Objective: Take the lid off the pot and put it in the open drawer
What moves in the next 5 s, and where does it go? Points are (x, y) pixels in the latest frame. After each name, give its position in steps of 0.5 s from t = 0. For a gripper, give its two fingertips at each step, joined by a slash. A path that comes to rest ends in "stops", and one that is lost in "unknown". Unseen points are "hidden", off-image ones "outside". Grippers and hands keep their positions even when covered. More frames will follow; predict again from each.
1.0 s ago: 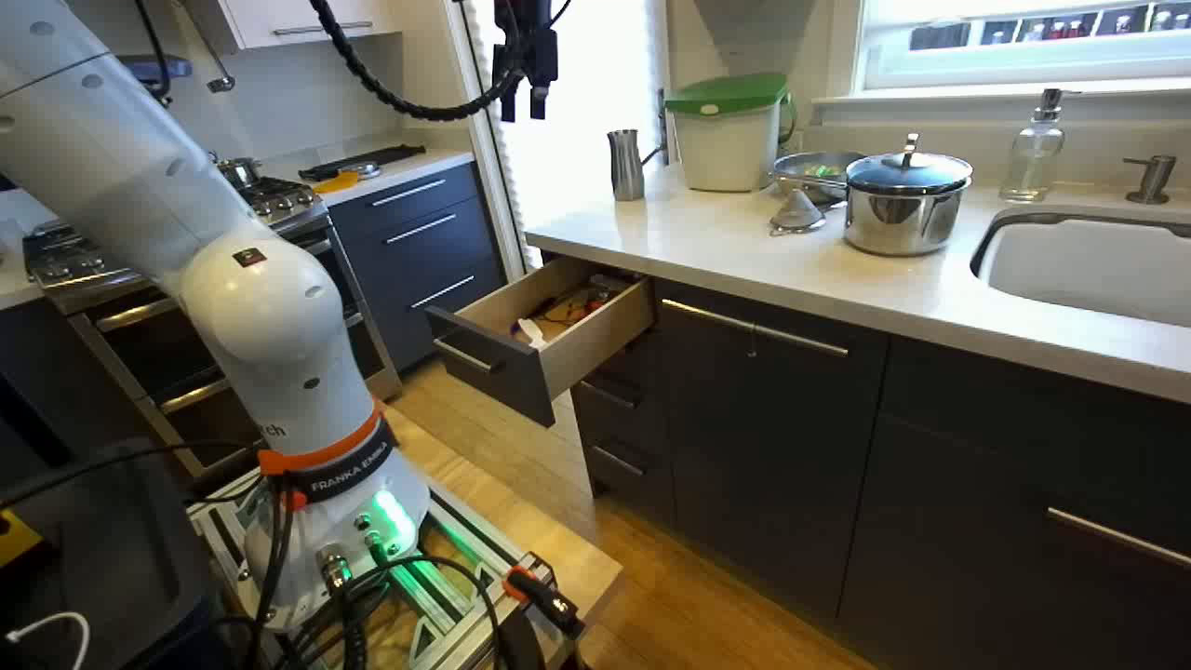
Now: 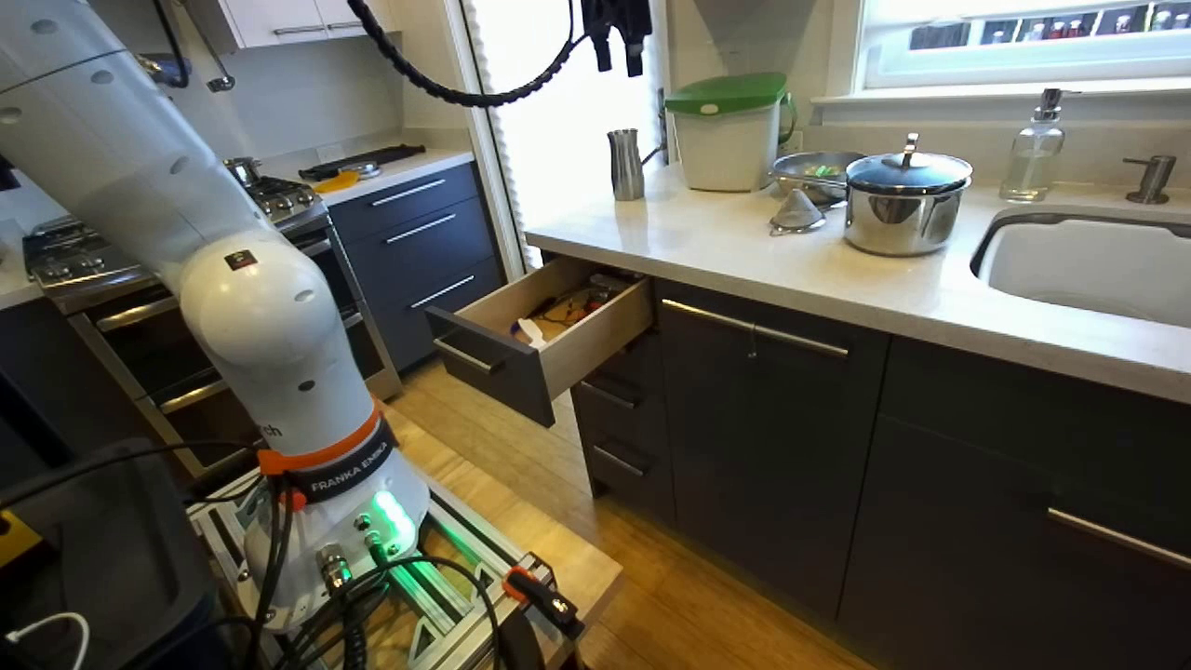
gripper: (637, 77)/(608, 74) (745, 66)/(706, 59) (735, 67)/(688, 53) (778, 96)/(729, 73) (817, 78)/(764, 58) (891, 85)/(827, 80) (903, 102)/(841, 97) (955, 92)/(888, 98) (942, 134)/(883, 134) (925, 151)/(889, 149) (907, 151)/(896, 151)

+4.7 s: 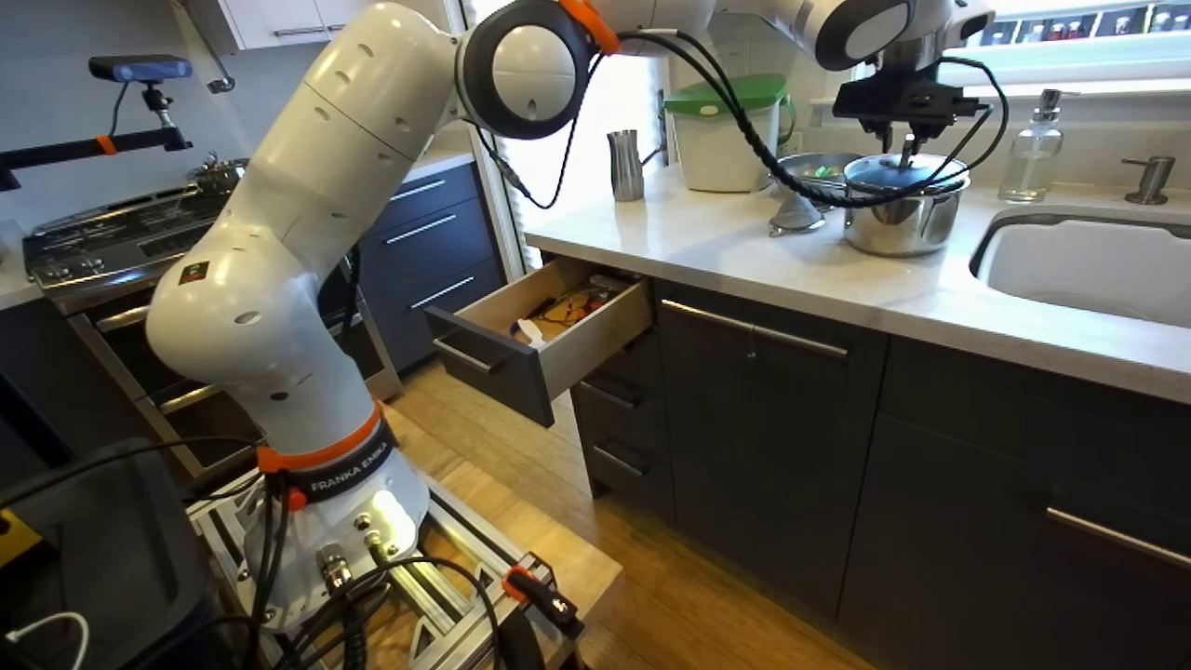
glass pot lid with metal handle: (908, 169) (903, 166) (879, 145) (806, 119) (725, 134) (683, 154) (617, 193) (562, 208) (543, 219) (541, 241) (540, 266)
gripper: (916, 152)/(888, 150) (908, 152)/(898, 151) (902, 125)/(893, 125) (818, 97)/(809, 97) (714, 123)/(707, 122) (703, 133)/(696, 132) (621, 185)/(614, 184) (570, 189)/(565, 188) (546, 211)/(540, 209) (544, 231)/(538, 229) (548, 252)/(542, 252)

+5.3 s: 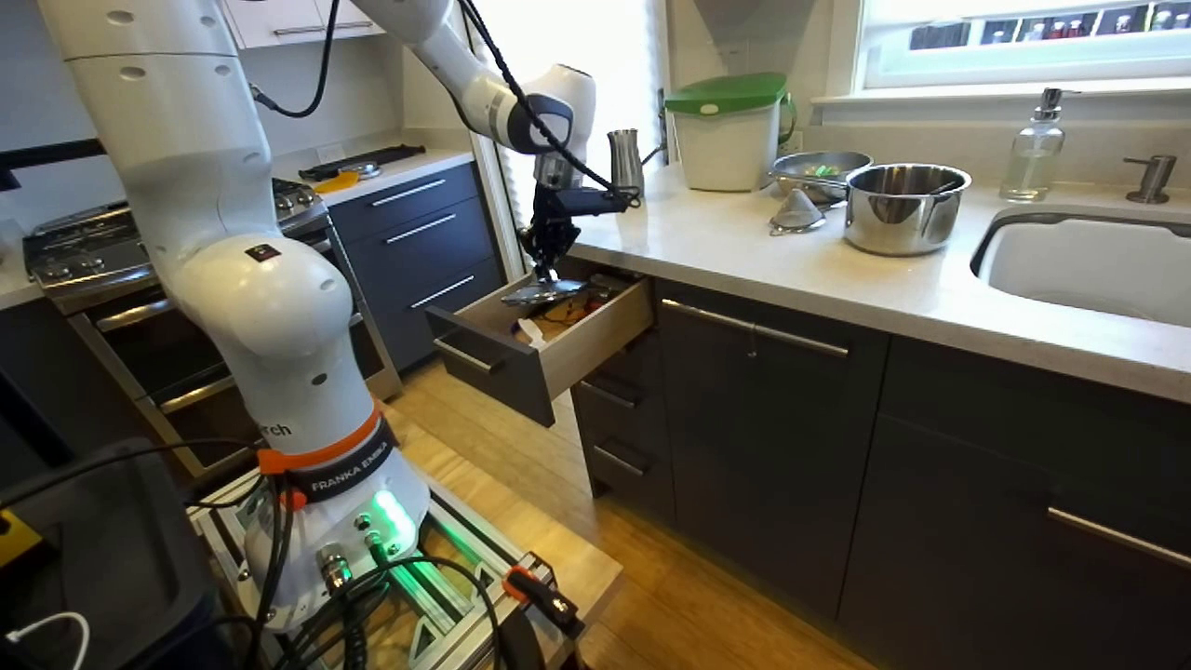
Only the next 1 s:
glass pot lid with metal handle: (543, 292) (541, 307) (532, 326)
gripper: (546, 274)/(540, 275) (543, 289)/(538, 291) (538, 305)/(527, 307)

